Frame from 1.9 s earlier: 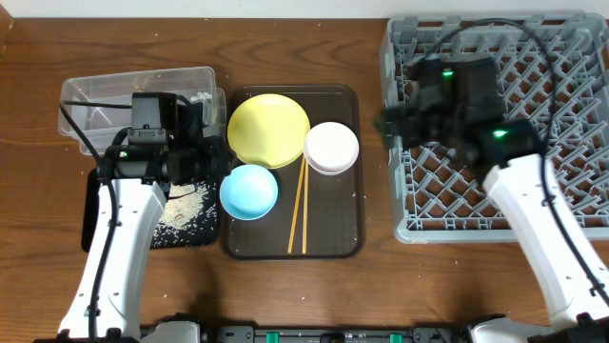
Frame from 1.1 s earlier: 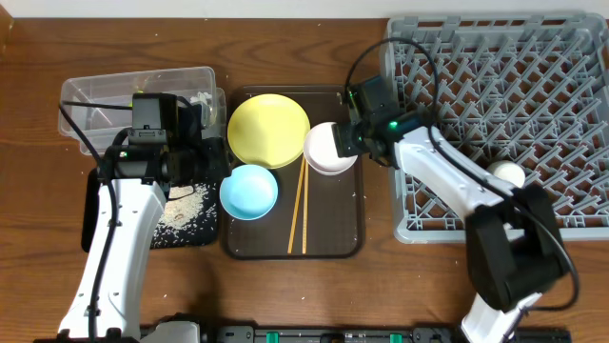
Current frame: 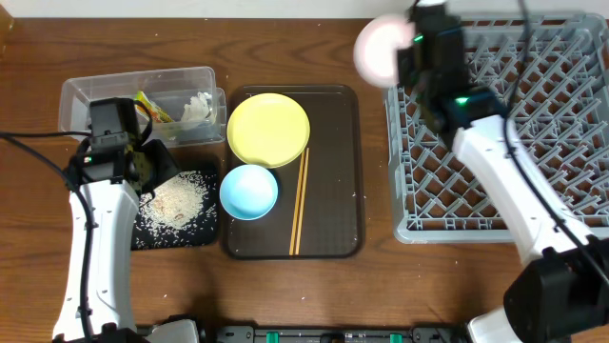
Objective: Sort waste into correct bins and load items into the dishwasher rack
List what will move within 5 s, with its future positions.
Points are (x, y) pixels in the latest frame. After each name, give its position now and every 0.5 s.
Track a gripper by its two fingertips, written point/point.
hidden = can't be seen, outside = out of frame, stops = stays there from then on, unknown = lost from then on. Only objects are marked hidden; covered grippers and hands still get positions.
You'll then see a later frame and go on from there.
pink bowl: (386, 51) (484, 16) (513, 15) (515, 32) (494, 50) (476, 63) stops
light blue bowl: (248, 191) (248, 191) (248, 191) (248, 191) (248, 191) (248, 191) (248, 191) (248, 191) (256, 183) (311, 111) (403, 27)
robot's left gripper: (139, 180)/(166, 163) (136, 181)/(163, 163) (136, 182)/(164, 164) (136, 182)/(164, 164) (136, 182)/(164, 164) (136, 182)/(164, 164) (130, 197)/(163, 174) (111, 212)/(142, 182) stops
robot's right gripper: (430, 35)/(430, 35) outside (555, 25)/(555, 25) (540, 36)/(540, 36) (515, 61)/(516, 61) (466, 74)/(493, 70) (319, 109)/(344, 99) (271, 179)/(291, 170) (278, 184)/(278, 184) (336, 91)/(336, 91) outside

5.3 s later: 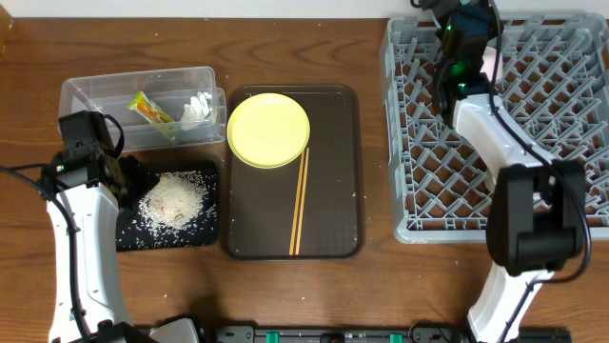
pink bowl: (476, 63) (480, 73) (483, 74) (479, 75) (475, 77) stops
light blue bowl: (457, 8) (458, 24) (451, 41) (429, 51) (421, 70) (421, 71) (421, 72) (421, 71) hidden (421, 70) (421, 70)
robot's right gripper: outside (479, 22)/(479, 22) (469, 50)/(469, 50) (444, 77)/(448, 76) (420, 85)/(426, 84) (414, 91)/(414, 91) (430, 25)/(430, 25) (425, 63)/(425, 63) (304, 97)/(342, 72) (297, 118)/(318, 112) (305, 129)/(312, 129)

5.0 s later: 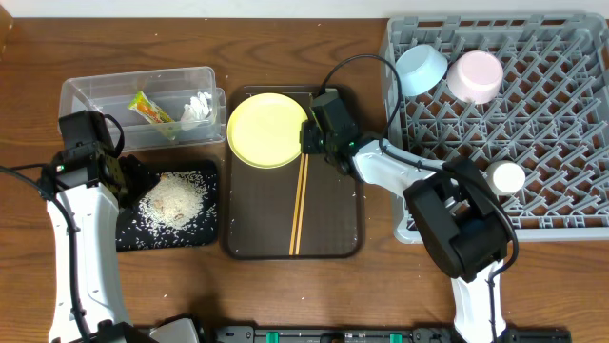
yellow plate: (268, 131) (270, 136) (295, 109) (409, 96) (453, 106) (450, 117) stops
robot's right gripper: (306, 129)/(312, 129) (310, 130)/(310, 130) (344, 92)/(344, 92) (488, 52)/(488, 52) (500, 87)/(500, 87) (452, 81)/(498, 75) (345, 125)/(379, 116) (297, 194)/(318, 191) (301, 204)/(321, 202) (311, 202)/(331, 201) (283, 190)/(302, 187)

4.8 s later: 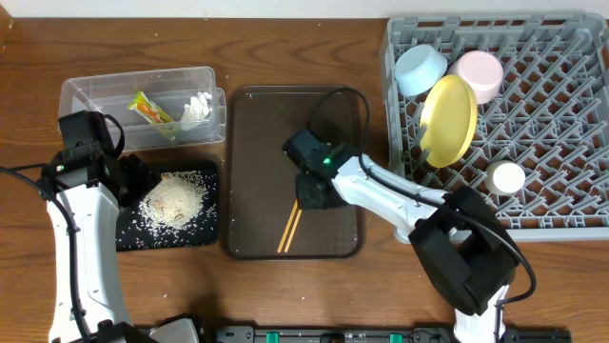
wooden chopstick: (304, 201) (305, 201) (306, 202) (310, 202) (320, 200) (335, 189) (367, 140) (394, 147) (414, 164) stops
wooden chopstick: (297, 201) (295, 201) (293, 200) (286, 199) (282, 198) stops
robot's right gripper: (303, 197)/(324, 196) (281, 210)/(299, 205) (289, 216)/(308, 210) (308, 210)/(329, 205) (327, 213)/(333, 212) (332, 214)/(332, 214) (363, 161)/(363, 161) (415, 149)/(415, 149) (403, 149)/(419, 147) (337, 120)/(359, 115) (273, 189)/(295, 181)

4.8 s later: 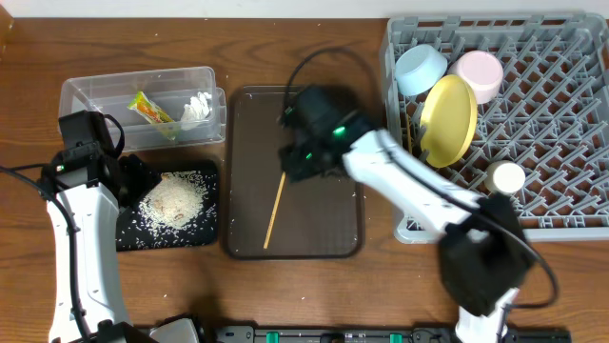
wooden chopstick: (279, 196) (279, 196) (305, 195) (342, 175) (388, 141) (412, 158) (412, 165) stops
robot's left gripper: (114, 211)/(145, 181) (114, 211)/(145, 181) (114, 211)/(145, 181) (114, 211)/(145, 181) (114, 211)/(145, 181) (119, 205)/(150, 175) (171, 181)/(211, 171) (180, 199)/(221, 192) (168, 214)/(212, 210) stops
robot's right gripper: (283, 172)/(304, 164) (273, 196)/(291, 190) (311, 195)/(316, 193) (335, 184)/(335, 184) (406, 130)/(406, 130) (410, 139)/(424, 138) (411, 124)/(431, 123) (431, 145)/(463, 145) (438, 196)/(491, 195) (438, 228)/(491, 228) (446, 219)/(501, 215)

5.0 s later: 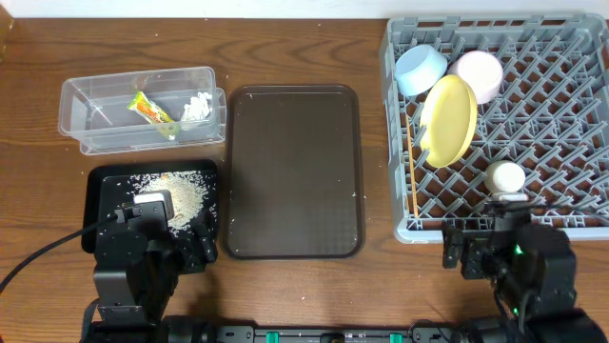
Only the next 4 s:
robot's left gripper: (165, 216)/(210, 212) (165, 216)/(210, 212) (165, 216)/(210, 212) (165, 216)/(210, 212) (165, 216)/(210, 212) (165, 220)/(210, 216) (172, 204)/(214, 203) (167, 193)/(208, 190) (168, 197)/(209, 193)
robot's right gripper: (445, 221)/(500, 218) (450, 203)/(506, 201) (443, 194)/(496, 191) stops

